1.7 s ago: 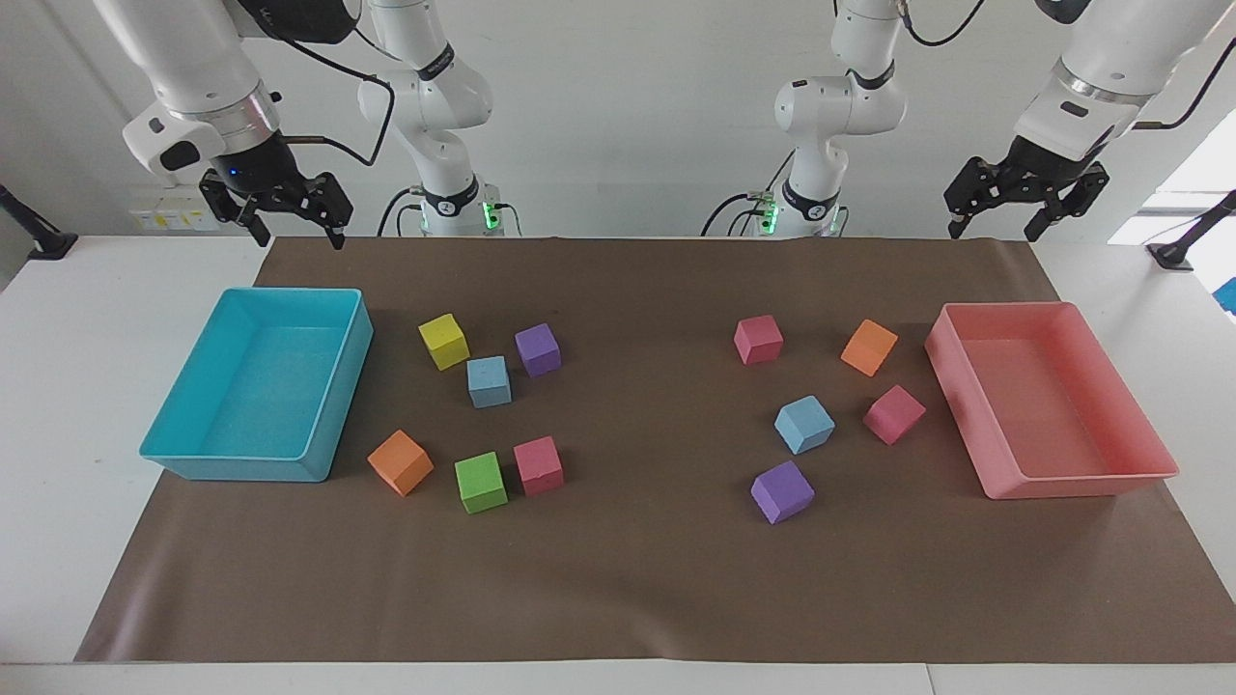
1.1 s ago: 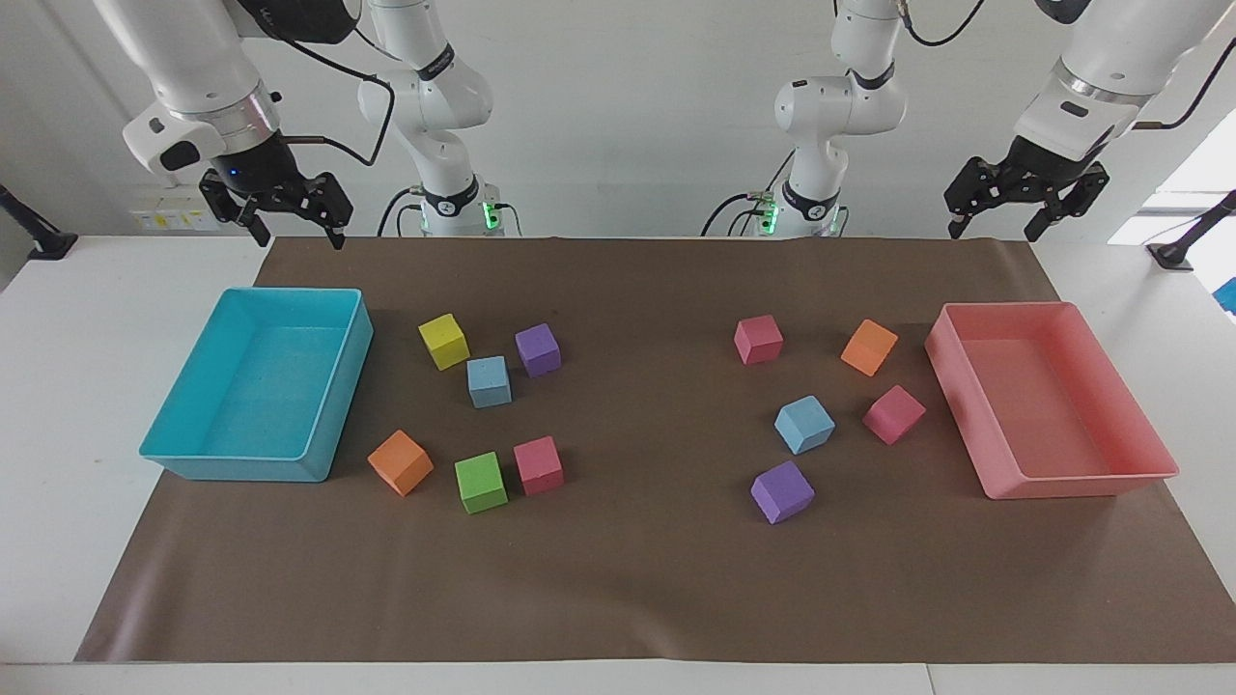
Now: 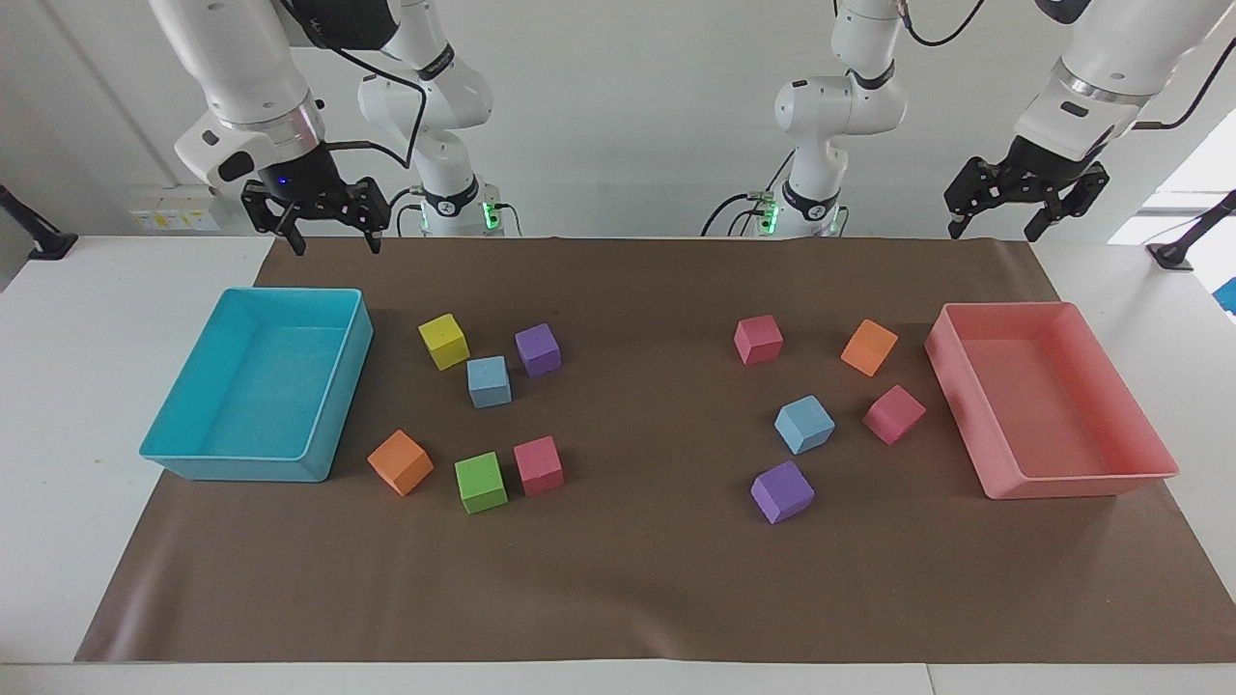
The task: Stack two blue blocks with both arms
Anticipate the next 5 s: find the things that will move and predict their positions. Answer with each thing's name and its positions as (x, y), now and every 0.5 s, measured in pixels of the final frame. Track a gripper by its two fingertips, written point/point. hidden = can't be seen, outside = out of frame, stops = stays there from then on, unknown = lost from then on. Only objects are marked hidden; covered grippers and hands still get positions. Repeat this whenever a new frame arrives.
blue block: (489, 380) (489, 380) (489, 380) (489, 380) (489, 380) (489, 380) (485, 384) (480, 383) (491, 374) (600, 390) (626, 399)
robot's right gripper: (344, 279)/(411, 274) (430, 346)/(488, 336) (450, 366)/(504, 355) (454, 375)/(506, 364) (458, 381)/(508, 371) (462, 382)/(506, 373) (465, 386)/(498, 379) (458, 374)/(492, 369) (487, 370)/(523, 366) (587, 386)/(620, 384) (622, 400)/(654, 399)

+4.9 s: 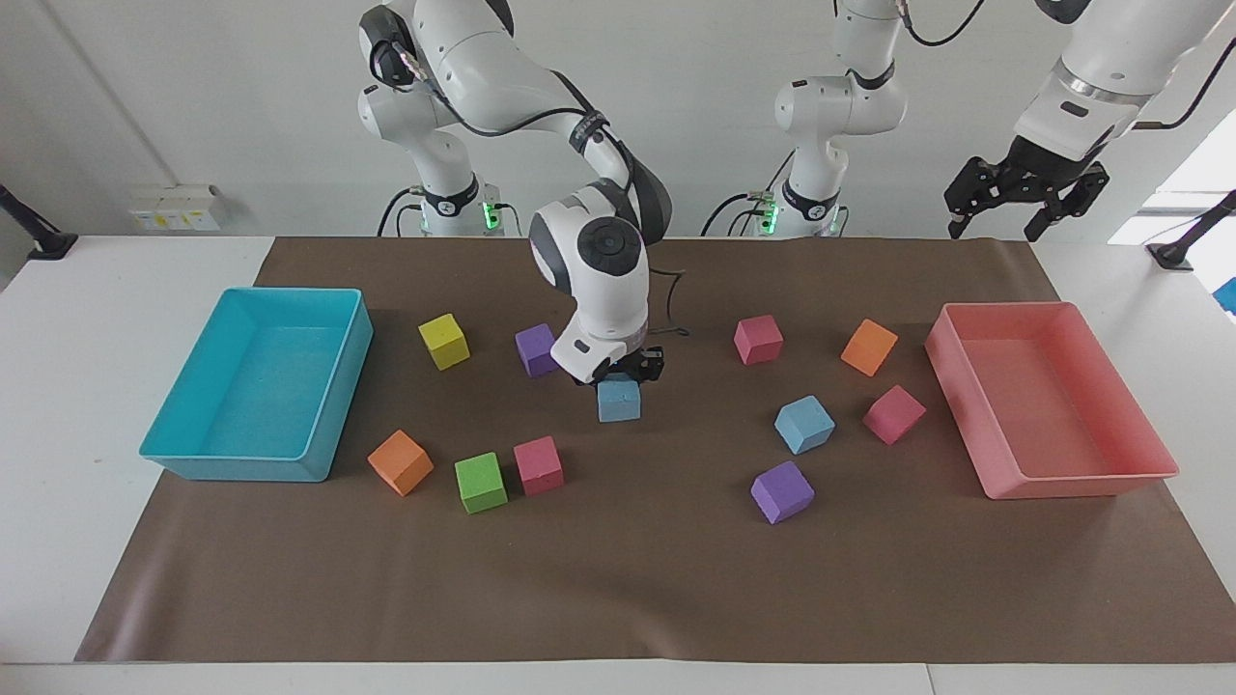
blue block: (618, 396) (645, 407) stops
robot's left gripper: (960, 233)/(1031, 235) (960, 233)/(1031, 235) (960, 233)/(1031, 235) (959, 233)/(1031, 235) (962, 236)/(1035, 238) (966, 246)/(1039, 247) (954, 298)/(1024, 296) (882, 368)/(944, 362) (821, 405)/(876, 398) (802, 426)/(855, 418) (792, 441)/(843, 432)
robot's right gripper: (614, 398)/(647, 398) (629, 402)/(661, 402) (622, 400)/(653, 400) (621, 399)/(652, 399) (620, 399)/(651, 399) (610, 399)/(660, 399) (610, 391)/(663, 390) (563, 368)/(621, 368) (556, 379)/(608, 369) (578, 401)/(597, 392) (589, 406)/(589, 406)

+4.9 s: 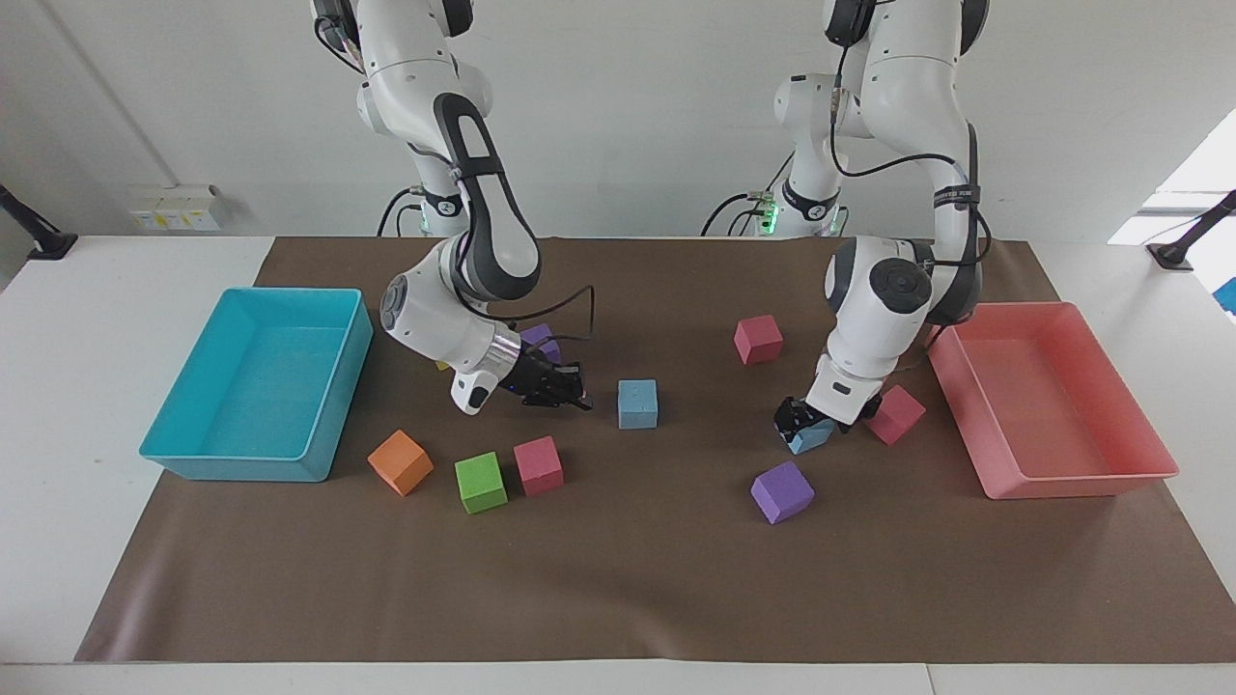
blue block: (803, 423) (803, 423) (803, 423) (803, 423) (800, 423) (803, 421) (805, 404) (728, 388) (653, 377) (639, 382) (639, 384)
robot's left gripper: (795, 438)/(846, 430) (780, 445)/(829, 436) (780, 441)/(829, 431) (786, 437)/(821, 428) (786, 436)/(816, 428) (792, 430)/(823, 422) (777, 411)/(811, 406) (682, 385)/(717, 388) (636, 379)/(671, 382) (622, 390)/(656, 391) (620, 390)/(654, 391)

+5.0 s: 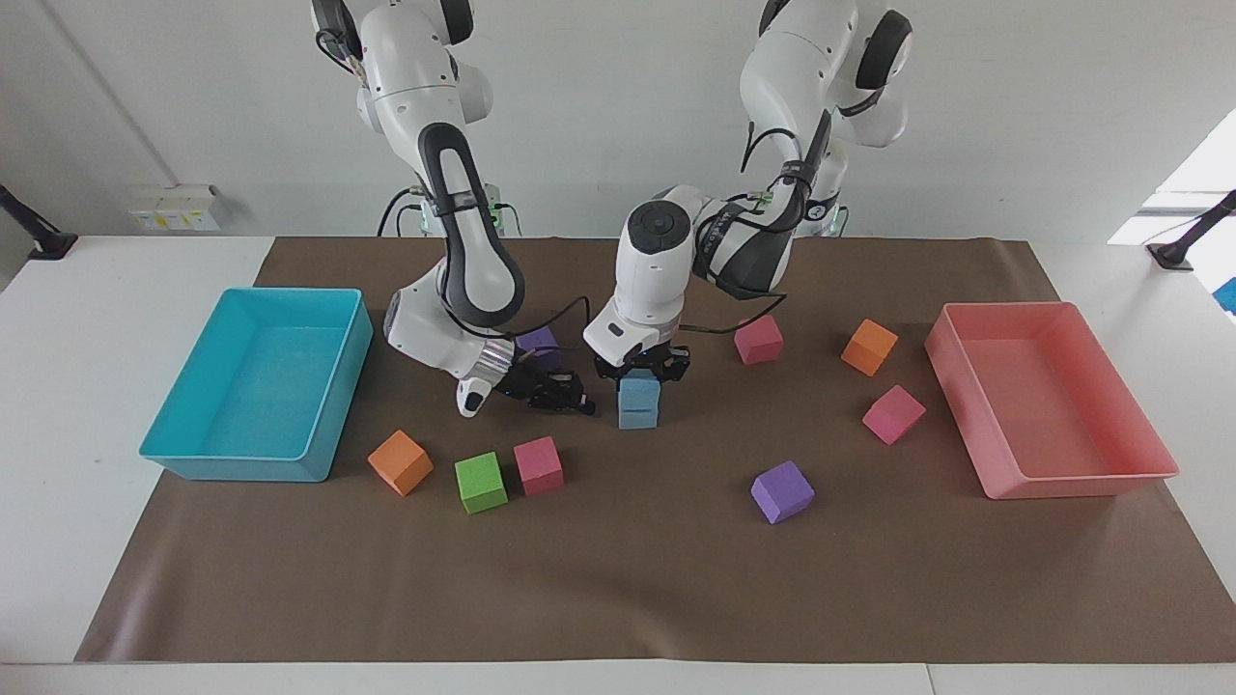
robot's left gripper: (620, 390)/(654, 391) (622, 391)/(655, 392) (621, 391)/(656, 392) (612, 388)/(666, 390) (613, 380)/(670, 382) (662, 351)/(720, 353) (764, 335)/(824, 341) (858, 318)/(924, 326) (918, 292)/(988, 298) (929, 287)/(1000, 293) (925, 274)/(994, 279)
robot's right gripper: (591, 411)/(591, 411) (591, 411)/(591, 411) (591, 411)/(591, 411) (591, 411)/(591, 411) (591, 411)/(591, 411) (584, 412)/(584, 412) (530, 422)/(551, 410) (469, 408)/(520, 392) (396, 379)/(456, 373) (295, 344)/(357, 348) (258, 279)/(326, 286)

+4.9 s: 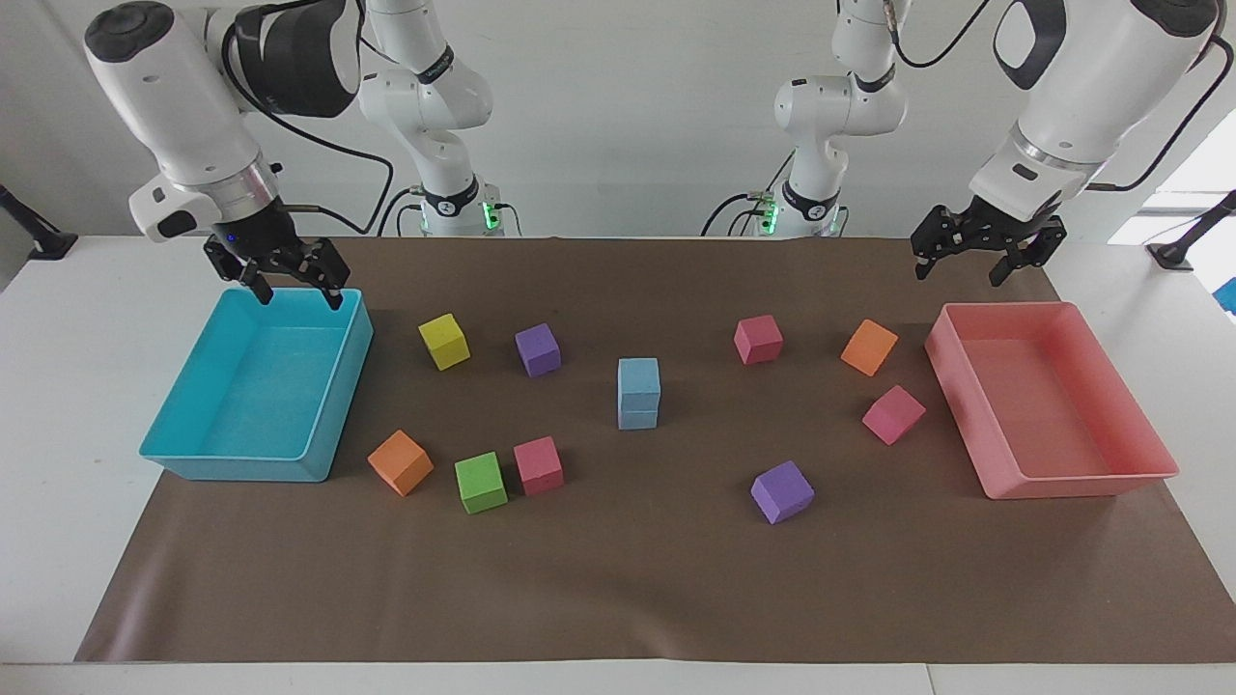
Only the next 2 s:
robot's right gripper: (270, 301)/(335, 306) (255, 249)/(326, 255) (266, 244)/(337, 249) stops

